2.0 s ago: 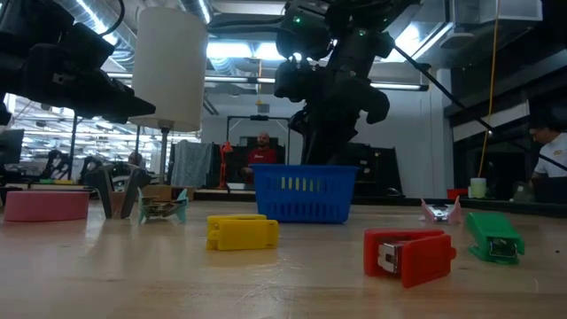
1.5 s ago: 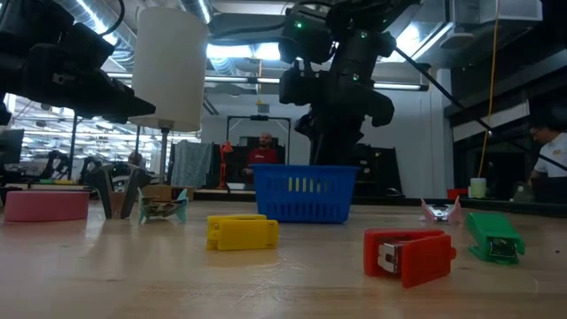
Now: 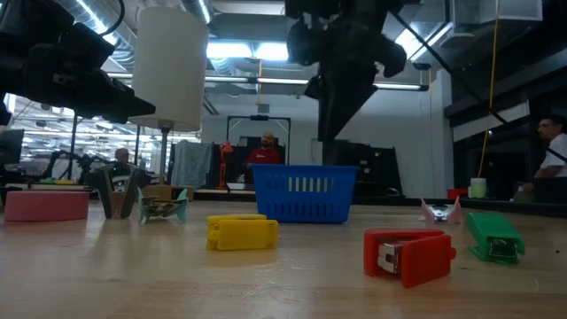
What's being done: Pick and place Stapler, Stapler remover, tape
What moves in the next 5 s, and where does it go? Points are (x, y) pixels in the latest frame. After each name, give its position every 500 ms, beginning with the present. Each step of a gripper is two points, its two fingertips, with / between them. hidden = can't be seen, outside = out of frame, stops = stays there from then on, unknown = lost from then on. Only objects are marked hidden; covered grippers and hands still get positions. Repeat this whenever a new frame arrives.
robot's left gripper: (153, 110)/(152, 110) (153, 110)/(152, 110) (153, 110)/(152, 110) (153, 110)/(152, 110) (153, 110)/(152, 110) (153, 110)/(152, 110) (153, 110)/(152, 110) (154, 111)/(153, 111) (145, 89)/(144, 88) (144, 121)/(144, 120) (158, 87)/(156, 84)
robot's right gripper: (329, 133)/(323, 135) (366, 83)/(358, 86) (517, 66)/(500, 74) (533, 99)/(518, 110) (538, 36)/(515, 45) (472, 66)/(462, 69) (456, 71)/(449, 74) stops

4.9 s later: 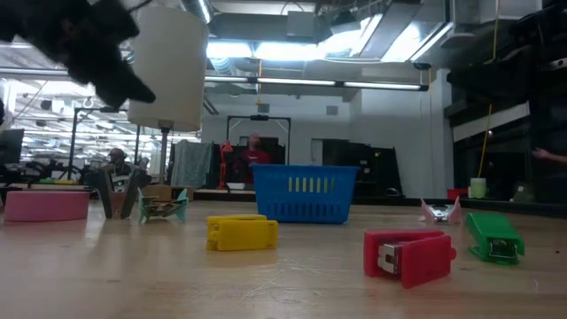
pink tape roll: (47, 206) (47, 206) (47, 206) (47, 206) (47, 206) (47, 206) (47, 206) (50, 198) (104, 143) (194, 68) (257, 27)
robot's left gripper: (154, 98)/(152, 96) (167, 49)/(162, 41) (76, 81)/(63, 69) (28, 144)/(12, 137) (30, 169)/(20, 168) (58, 176)/(49, 177) (64, 193)/(53, 198) (55, 216)/(48, 220) (106, 151)/(104, 148) (216, 47)/(216, 42) (275, 15)/(276, 10)

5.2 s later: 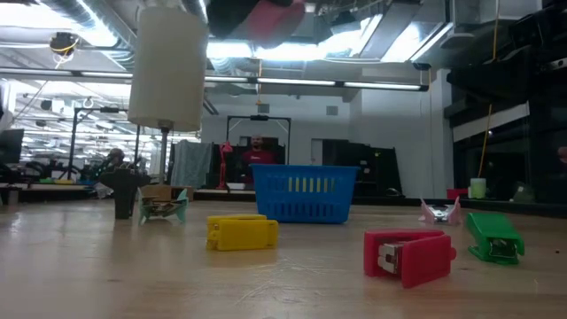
pink tape roll: (275, 18) (315, 44) (313, 142) (306, 147) (306, 154) (306, 167) (298, 183) stops
robot's left gripper: (289, 7)/(289, 3) (327, 42)/(328, 38) (326, 142)/(329, 139) (318, 149)/(321, 146) (317, 155)/(320, 152) (316, 170)/(319, 166) (301, 176)/(302, 174) (312, 150)/(312, 148) (299, 91)/(299, 86) (207, 33)/(210, 20) outside

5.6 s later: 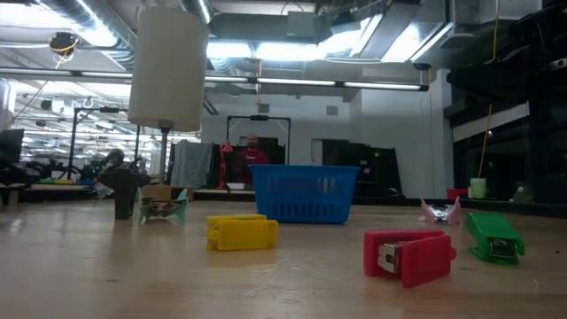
beige staple remover: hidden hidden hidden hidden (3, 204) (14, 202) (43, 166) (162, 107) (242, 96) (255, 105) (254, 107)
robot's left gripper: outside outside outside outside outside outside outside/(14, 186) (159, 116)/(169, 110) (242, 107)/(248, 100) (249, 114)/(252, 108) (249, 118)/(251, 112)

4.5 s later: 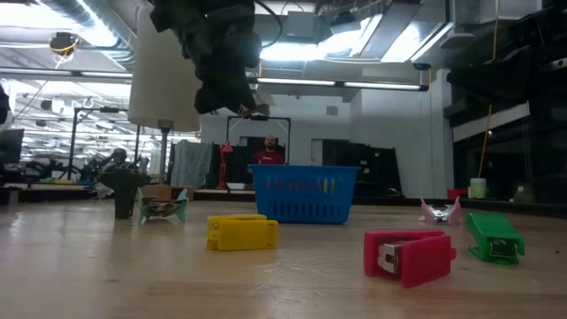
beige staple remover: (255, 105) (254, 107) (261, 96) (271, 96) (286, 130) (299, 157) hidden hidden hidden hidden hidden
robot's left gripper: (249, 114)/(252, 108) (249, 118)/(251, 112) (257, 105)/(259, 99) (270, 105)/(272, 100) (297, 128)/(299, 125) (294, 167)/(297, 166) (286, 178)/(290, 176) (283, 171)/(288, 171) (291, 121)/(296, 119) (276, 90)/(279, 88) (205, 83)/(200, 74)

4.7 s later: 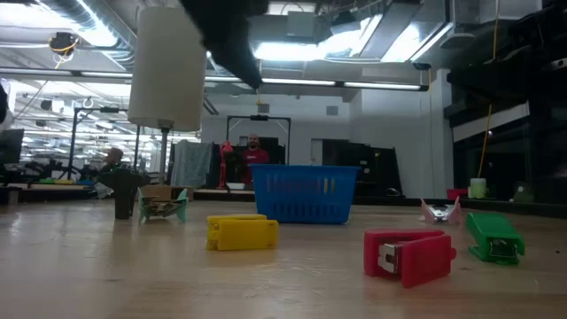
black staple remover: (124, 191) (124, 191) (124, 191) (124, 191) (124, 191) (124, 191) (123, 191) (126, 171) (185, 113) (248, 96) (284, 101)
mint green staple remover: (163, 206) (163, 206) (163, 206) (163, 206) (163, 206) (163, 206) (163, 206) (170, 206) (174, 206) stops
robot's left gripper: (258, 86)/(259, 83) (158, 92)/(141, 82) (100, 113)/(65, 107) (111, 139)/(89, 141) (124, 166)/(107, 171) (128, 183)/(107, 190) (123, 191)/(115, 193) (115, 183)/(115, 183) (180, 125)/(179, 125) (247, 106)/(247, 106) (275, 112)/(275, 112)

